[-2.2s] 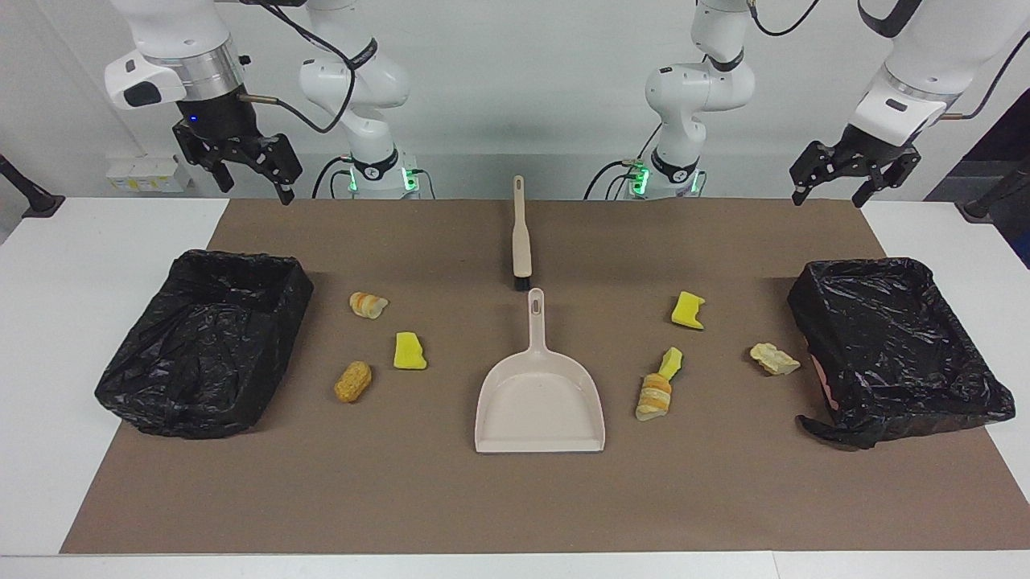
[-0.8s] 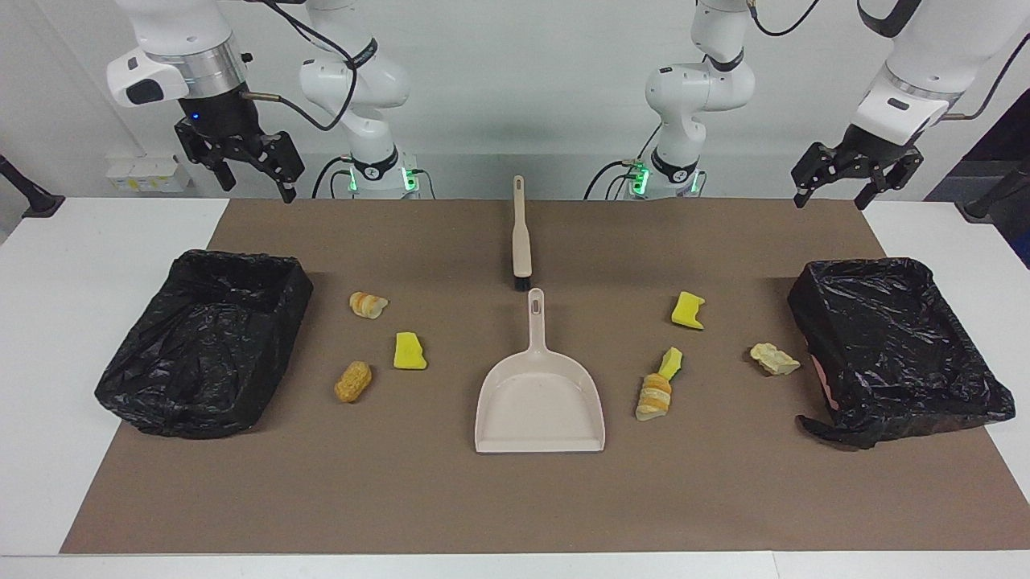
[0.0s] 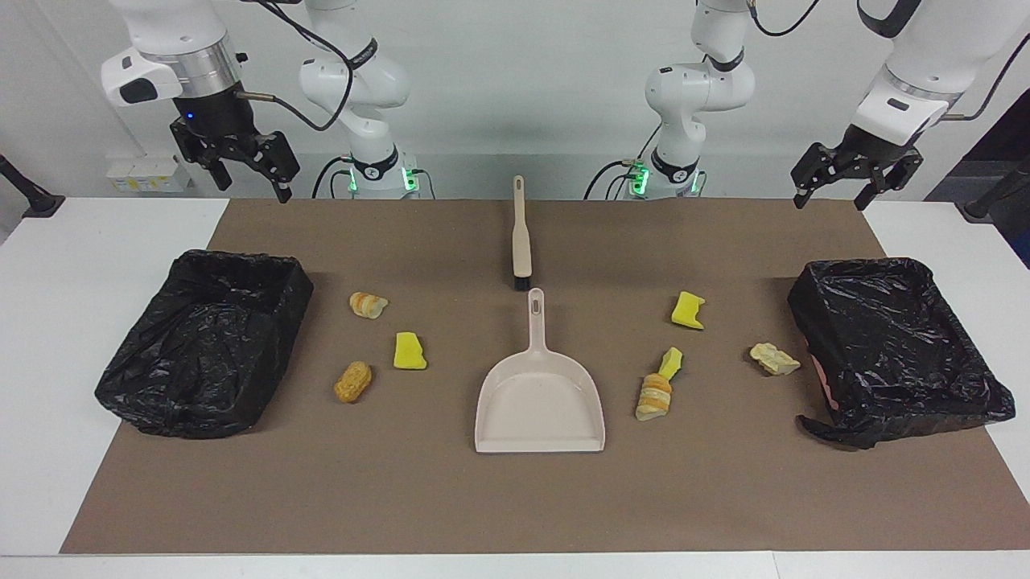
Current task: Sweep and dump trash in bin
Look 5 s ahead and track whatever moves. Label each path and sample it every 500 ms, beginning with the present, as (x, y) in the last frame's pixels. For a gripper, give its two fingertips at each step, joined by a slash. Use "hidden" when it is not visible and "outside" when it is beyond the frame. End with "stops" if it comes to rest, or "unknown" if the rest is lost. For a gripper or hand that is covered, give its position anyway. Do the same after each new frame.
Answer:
beige dustpan: (539, 394) (539, 394) (539, 394) (539, 394) (539, 394) (539, 394) (539, 394) (537, 396) (533, 402) (537, 381) (526, 359)
beige hand brush: (521, 240) (521, 240) (521, 240) (521, 240) (521, 240) hidden hidden hidden hidden (631, 283) (697, 302)
robot's left gripper: (802, 204)/(858, 205) (785, 206)/(840, 210) (700, 229)/(751, 236) (611, 225)/(657, 234) (544, 218)/(585, 226) (511, 207)/(549, 213) (508, 215)/(540, 218) (515, 219)/(531, 221) (525, 218)/(535, 218) (585, 246)/(595, 243) (673, 279)/(684, 275)
robot's right gripper: (229, 188)/(285, 199) (227, 188)/(282, 200) (232, 189)/(287, 201) (328, 242)/(383, 250) (451, 297)/(500, 302) (507, 325)/(553, 326) (518, 334)/(551, 334) (526, 336)/(541, 336) (502, 337)/(517, 332) (491, 340)/(500, 329) (461, 340)/(465, 327)

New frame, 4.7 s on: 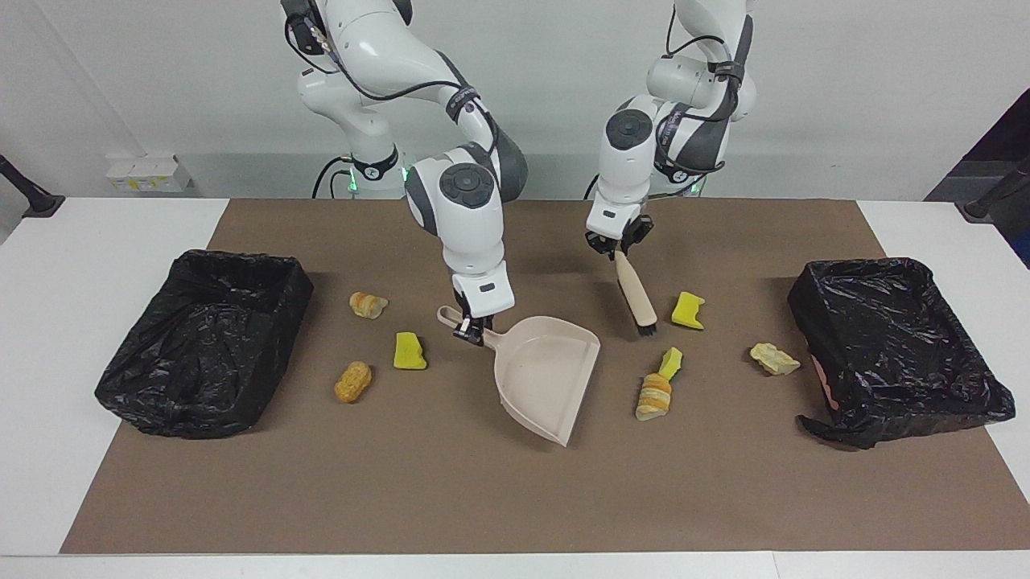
beige dustpan: (539, 368) (518, 354) (521, 347) (525, 342) (523, 339) stops
beige hand brush: (631, 283) (736, 313) (771, 327) (725, 344) (643, 341) (580, 319) (628, 325) (658, 341) (641, 339) (588, 297) (624, 314)
large striped croissant: (653, 397) (653, 397) (653, 397) (653, 397) (609, 400) (587, 387) (601, 402) (607, 409) (603, 401) (595, 384) (595, 384)
pale croissant piece: (774, 359) (774, 359) (767, 358) (709, 370) (618, 362) (550, 338) (548, 340) (547, 341) (542, 337) (529, 326) (528, 323)
yellow and green sponge piece: (669, 363) (669, 363) (669, 363) (666, 361) (609, 344) (531, 314) (531, 312) (531, 312) (530, 311) (527, 306) (525, 304)
robot's left gripper: (612, 259)/(622, 256) (713, 293)/(724, 289) (767, 308)/(777, 304) (705, 321)/(716, 318) (639, 320)/(650, 321) (565, 293)/(576, 295) (597, 291)/(608, 290) (653, 326)/(665, 326) (621, 316)/(632, 319) (585, 263)/(596, 268) (648, 297)/(659, 301)
robot's right gripper: (480, 343)/(487, 331) (456, 340)/(459, 327) (462, 341)/(464, 327) (468, 339)/(469, 326) (467, 336)/(468, 322) (468, 333)/(469, 320) stops

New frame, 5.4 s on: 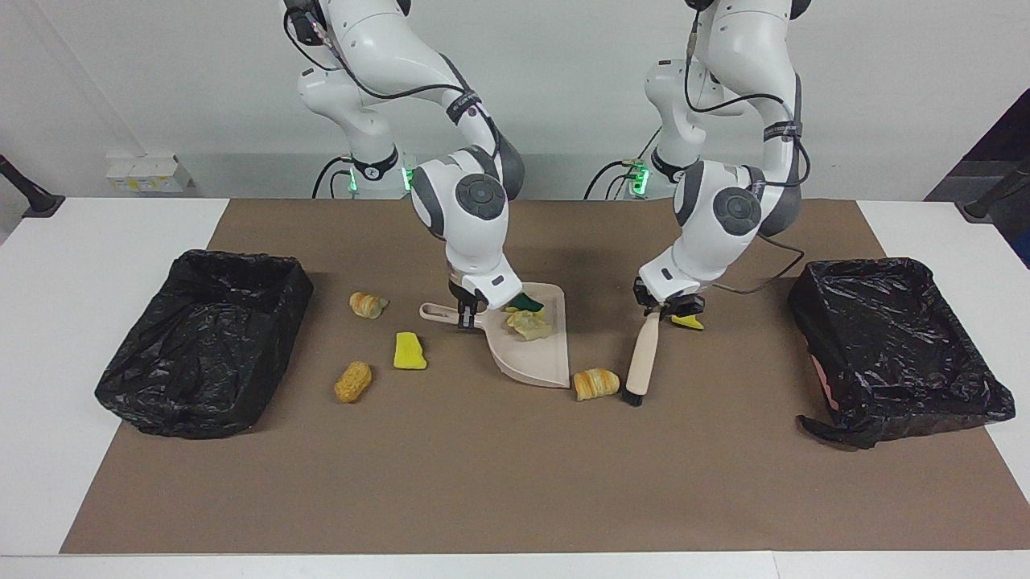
beige hand brush: (645, 344) (638, 340) (601, 304) (587, 286) (641, 277) (692, 269) (679, 278) (669, 326) (644, 337) (574, 304) (591, 305)
large striped croissant: (595, 384) (594, 384) (581, 370) (575, 372) (574, 374) (573, 375) (573, 375) (573, 375) (573, 375) (524, 348) (513, 342)
notched yellow sponge piece: (687, 310) (687, 310) (687, 310) (687, 310) (687, 310) (687, 311) (680, 323) (656, 374) (621, 386) (551, 351) (540, 346)
robot's left gripper: (648, 315)/(659, 318) (603, 267)/(613, 272) (602, 262)/(612, 267) (595, 256)/(605, 261) (663, 270)/(675, 272) (671, 239)/(681, 234) (658, 258)/(668, 254) (649, 304)/(659, 302) (622, 303)/(633, 305) (565, 274)/(575, 278) (590, 283)/(600, 287)

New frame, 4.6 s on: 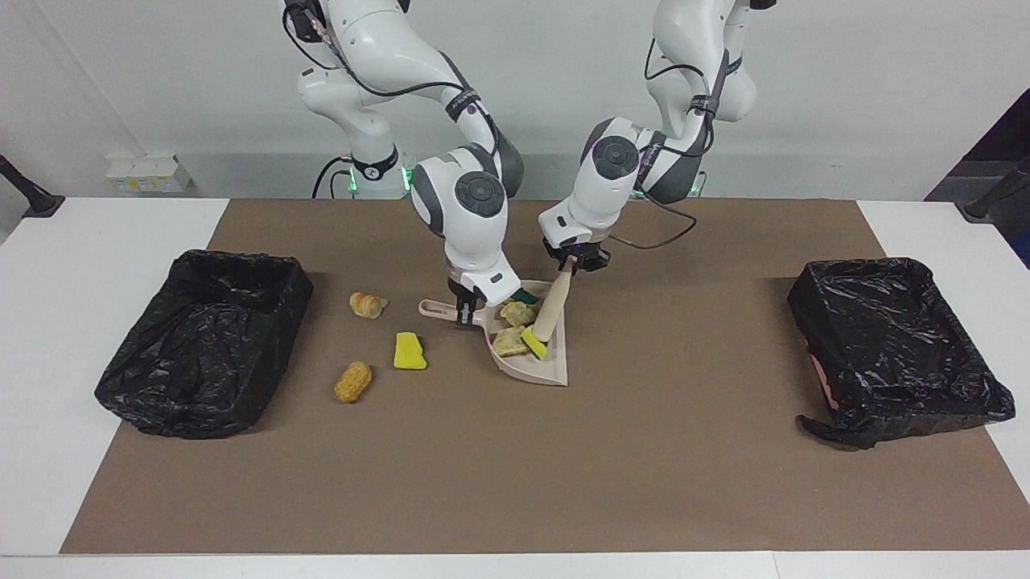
beige dustpan: (521, 330) (520, 330) (513, 330) (499, 330) (390, 309) (280, 293) (209, 293) (170, 296) (155, 289) (141, 285) (131, 285)
beige hand brush: (557, 296) (601, 307) (623, 307) (603, 288) (569, 263) (550, 250) stops
large striped croissant: (512, 341) (513, 343) (507, 345) (491, 346) (375, 328) (259, 310) (181, 306) (140, 306) (166, 308) (212, 332) (235, 347)
pale croissant piece: (517, 314) (521, 316) (520, 317) (510, 317) (404, 299) (295, 283) (224, 283) (186, 288) (201, 290) (237, 309) (256, 322)
yellow and green sponge piece: (523, 299) (524, 300) (521, 301) (512, 301) (410, 280) (307, 265) (240, 267) (207, 272) (203, 265) (194, 264) (183, 264)
notched yellow sponge piece: (534, 343) (541, 346) (540, 349) (526, 351) (412, 329) (296, 310) (221, 309) (181, 316) (190, 334) (206, 358) (214, 368)
robot's left gripper: (562, 270)/(572, 274) (605, 288)/(616, 291) (625, 277)/(636, 277) (576, 249)/(587, 249) (537, 223)/(547, 223) (540, 227)/(553, 227) (565, 250)/(604, 248) (667, 268)/(712, 271) (758, 229)/(808, 235) (779, 208)/(832, 212) (779, 209)/(832, 213)
robot's right gripper: (464, 324)/(466, 311) (464, 324)/(466, 311) (459, 323)/(461, 310) (421, 317)/(424, 303) (316, 297)/(322, 284) (197, 284)/(205, 271) (112, 271)/(125, 259) (79, 258)/(95, 247) (81, 244)/(97, 233) (66, 232)/(83, 220) (52, 230)/(68, 218)

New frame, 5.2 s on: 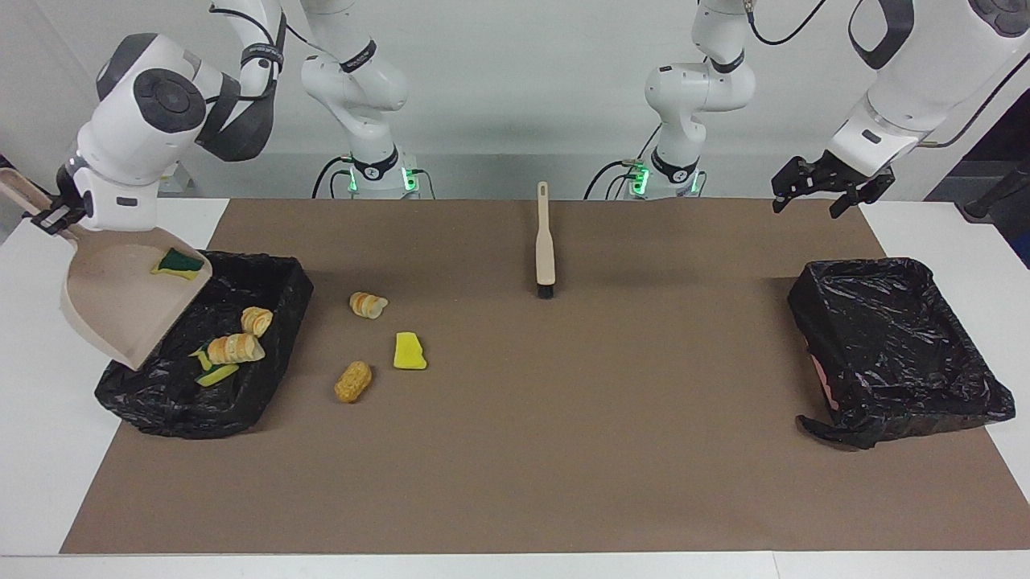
beige dustpan: (127, 285) (124, 285) (129, 289) (159, 307) (208, 332) (255, 349) (331, 372) (443, 413) (527, 408) (561, 397) (569, 394)
yellow and green sponge piece: (179, 264) (206, 280) (242, 294) (256, 294) (256, 294) hidden (256, 294) stops
robot's right gripper: (50, 230)/(65, 218) (48, 232)/(62, 218) (39, 243)/(51, 227) (71, 253)/(86, 239) (155, 275)/(174, 265) (256, 284)/(277, 279) (360, 312)/(380, 311) (453, 333)/(471, 334) (531, 338)/(547, 339) (558, 330)/(574, 330) (559, 332)/(574, 332)

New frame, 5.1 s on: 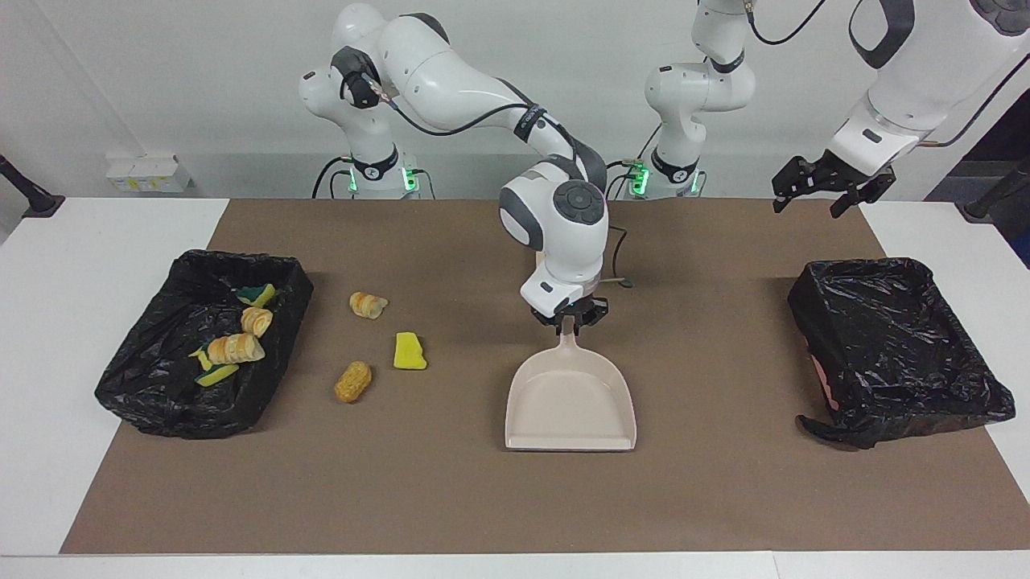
beige hand brush: (544, 246) (544, 246) hidden hidden hidden (544, 246) (544, 246) (544, 246) (547, 246) (511, 245) (468, 244)
robot's left gripper: (780, 209)/(833, 213) (780, 209)/(833, 213) (780, 209)/(833, 213) (780, 209)/(833, 213) (780, 209)/(833, 213) (780, 209)/(833, 213) (780, 209)/(833, 213) (780, 209)/(833, 213) (780, 209)/(833, 213) (779, 208)/(832, 212) (753, 200)/(809, 207)
robot's right gripper: (559, 332)/(574, 332) (559, 332)/(577, 332) (552, 321)/(582, 321) (521, 263)/(560, 264) (511, 211)/(548, 212) (509, 196)/(543, 197) (529, 208)/(561, 207) (533, 211)/(560, 211) (541, 212)/(552, 213) (531, 206)/(542, 207) (483, 200)/(493, 203)

